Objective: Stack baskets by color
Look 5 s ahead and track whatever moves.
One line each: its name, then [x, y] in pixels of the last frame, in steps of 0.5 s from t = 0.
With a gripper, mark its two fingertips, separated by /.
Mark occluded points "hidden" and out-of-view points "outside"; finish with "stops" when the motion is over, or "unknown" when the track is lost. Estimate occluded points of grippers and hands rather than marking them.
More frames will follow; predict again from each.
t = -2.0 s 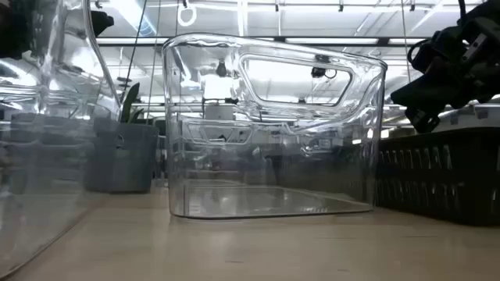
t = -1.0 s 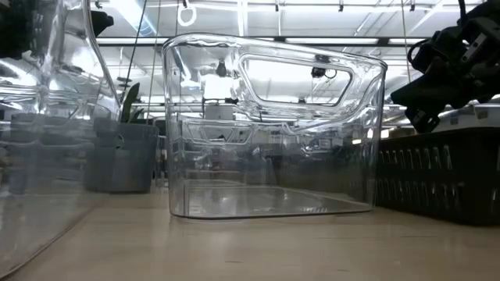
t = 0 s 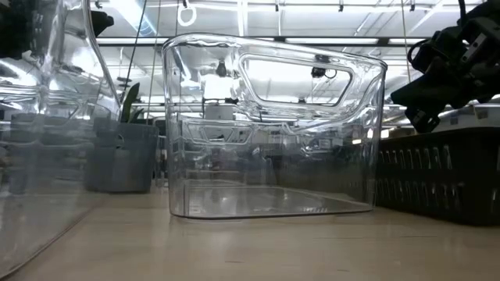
robot's left gripper: [109, 19]/[107, 17] [110, 19]/[106, 16] outside outside [49, 48]/[49, 48] [57, 45]/[56, 45] [54, 3]/[53, 2] [97, 14]/[95, 11] [65, 32]/[63, 29] outside [25, 59]/[10, 44]

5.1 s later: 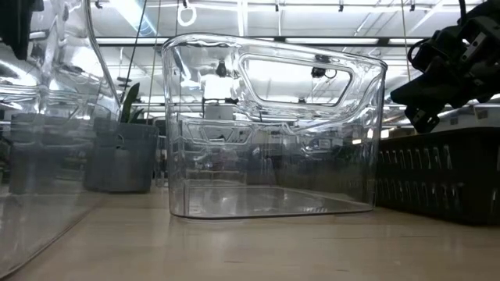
clear plastic bin: [273, 129] [273, 129] [273, 129] [273, 129] [273, 129] [273, 129] [273, 129] [273, 129] [273, 129] [275, 128] [288, 129]
clear plastic bin: [47, 125] [47, 125] [47, 125] [47, 125] [46, 124] [47, 103] [84, 41] [191, 30] [242, 41] [245, 50] [267, 33]
robot's left gripper: [27, 59]/[12, 45] outside outside outside outside outside [20, 20]/[20, 19] [146, 55]/[146, 55] [187, 83]/[187, 83] [199, 89]/[199, 88] [215, 71]/[215, 71]

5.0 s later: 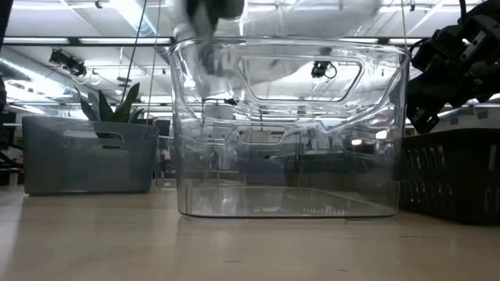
clear plastic bin: [288, 129] [254, 125] [223, 123] [196, 122] [169, 122] [151, 127] [142, 134] stops
clear plastic bin: [267, 33] [247, 44] [223, 48] [197, 47] [171, 46] [155, 55] [148, 71] [148, 82] [147, 91] stops
robot's left gripper: [215, 71]/[215, 71] [223, 87]/[223, 87] [227, 88]/[224, 84] [237, 85]/[231, 79] [234, 77]/[234, 77] [227, 79]/[227, 78] [228, 102]/[223, 97] [205, 81]/[195, 75] [195, 107]/[190, 105] [223, 103]/[224, 99] [220, 132]/[221, 131]

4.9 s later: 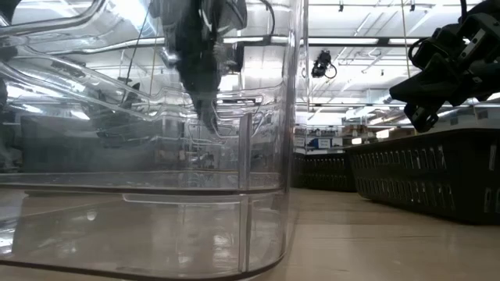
clear plastic bin: [203, 152] [203, 152] [203, 152] [205, 152] [206, 151] [215, 107] [222, 70] [221, 60] [219, 51] [214, 42] [212, 30]
robot's left gripper: [220, 131]/[221, 130] [216, 145]/[219, 145] [213, 148]/[217, 146] [214, 147]/[215, 147] [206, 147]/[206, 147] [208, 104]/[208, 104] [231, 40]/[231, 40] outside outside outside outside

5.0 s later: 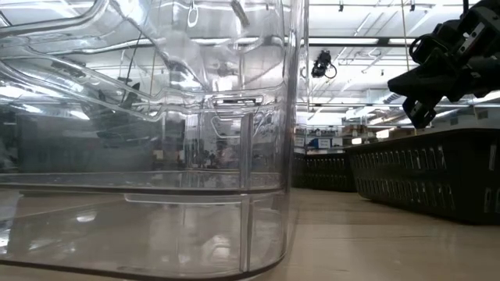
clear plastic bin: [212, 30] [220, 11] [215, 14] [202, 23] [191, 29] [180, 34] [168, 41] [148, 45] [147, 54] stops
robot's left gripper: outside outside outside outside outside outside outside outside outside [171, 13]/[158, 14] outside

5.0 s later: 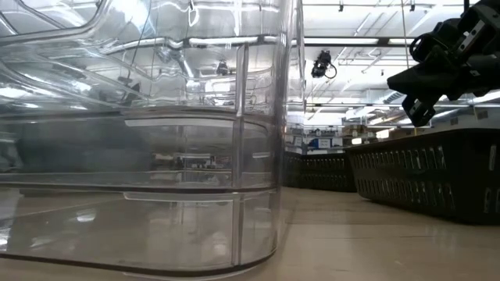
robot's left gripper: outside outside outside [166, 23]/[165, 22] [152, 17]/[152, 17] outside stops
robot's right gripper: [386, 85]/[385, 87] [386, 85]/[385, 87] [383, 69]/[382, 71] [378, 51]/[377, 53] [366, 76]/[366, 78] [374, 99]/[375, 100] [420, 129]/[421, 128] [427, 141]/[427, 139] [420, 154]/[419, 152] [423, 167]/[423, 166] [427, 168]/[427, 168]

